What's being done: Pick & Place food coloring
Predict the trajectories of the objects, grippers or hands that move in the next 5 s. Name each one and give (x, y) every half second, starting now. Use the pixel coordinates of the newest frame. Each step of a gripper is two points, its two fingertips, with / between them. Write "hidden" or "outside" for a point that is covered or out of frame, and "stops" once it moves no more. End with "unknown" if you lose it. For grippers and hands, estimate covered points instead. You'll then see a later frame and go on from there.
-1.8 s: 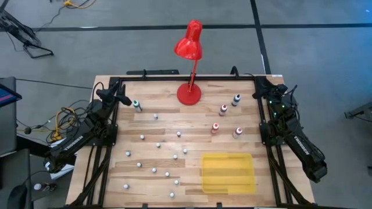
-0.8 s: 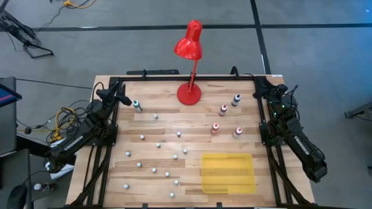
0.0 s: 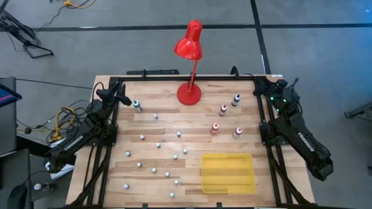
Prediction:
robot's right gripper: (255, 77)/(260, 77) (245, 78)/(251, 78) (234, 85)/(241, 82) (230, 92)/(237, 89) (233, 99)/(239, 96) (235, 98)/(239, 97) (236, 99)/(239, 98) (231, 99)/(234, 96) (236, 123)/(240, 121) (241, 157)/(245, 155) (240, 163)/(244, 160)

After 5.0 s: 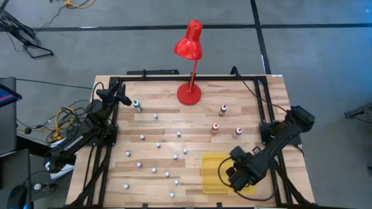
pink food coloring bottle: (237, 133) (237, 133) (237, 133) (237, 133) (237, 133) hidden hidden hidden hidden hidden (220, 169)
robot's right gripper: (240, 163)/(244, 160) (242, 162)/(245, 159) (241, 164)/(245, 161) (241, 162)/(247, 158) (241, 148)/(250, 142) (239, 126)/(248, 121) (235, 130)/(243, 126) (235, 132)/(242, 128) (237, 132)/(240, 130) (230, 137)/(233, 135) (224, 162)/(226, 159)

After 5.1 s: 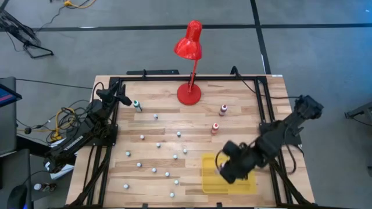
pink food coloring bottle: (220, 169) hidden hidden hidden hidden (247, 183) stops
robot's right gripper: (225, 169)/(227, 165) (245, 187)/(248, 184) (247, 185)/(251, 182) (246, 185)/(252, 181) (243, 178)/(251, 173) (220, 135)/(227, 129) (214, 124)/(221, 118) (213, 128)/(220, 122) (212, 127)/(219, 122) (214, 127)/(217, 125) (214, 130)/(217, 127)

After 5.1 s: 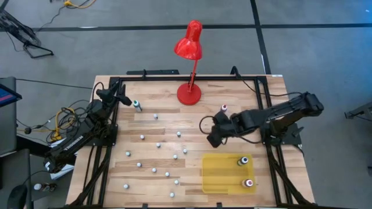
robot's right gripper: (215, 133)/(218, 130) (223, 160)/(226, 157) (231, 174)/(235, 171) (242, 173)/(246, 171) (243, 172)/(248, 170) (243, 172)/(251, 168) (229, 159)/(237, 152) (216, 130)/(225, 124) (218, 115)/(226, 109) (219, 105)/(227, 101) (218, 109)/(225, 105)

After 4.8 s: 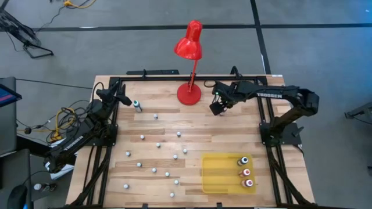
purple food coloring bottle: (223, 110) hidden hidden hidden hidden hidden hidden hidden hidden hidden (231, 160)
robot's right gripper: (218, 109)/(225, 104) (219, 110)/(227, 106) (223, 109)/(225, 107) (224, 118)/(227, 116) (228, 150)/(231, 148) (233, 169)/(237, 167) (231, 164)/(234, 162) (231, 164)/(234, 161) (231, 161)/(236, 157) (227, 154)/(234, 150) (200, 146)/(205, 139)

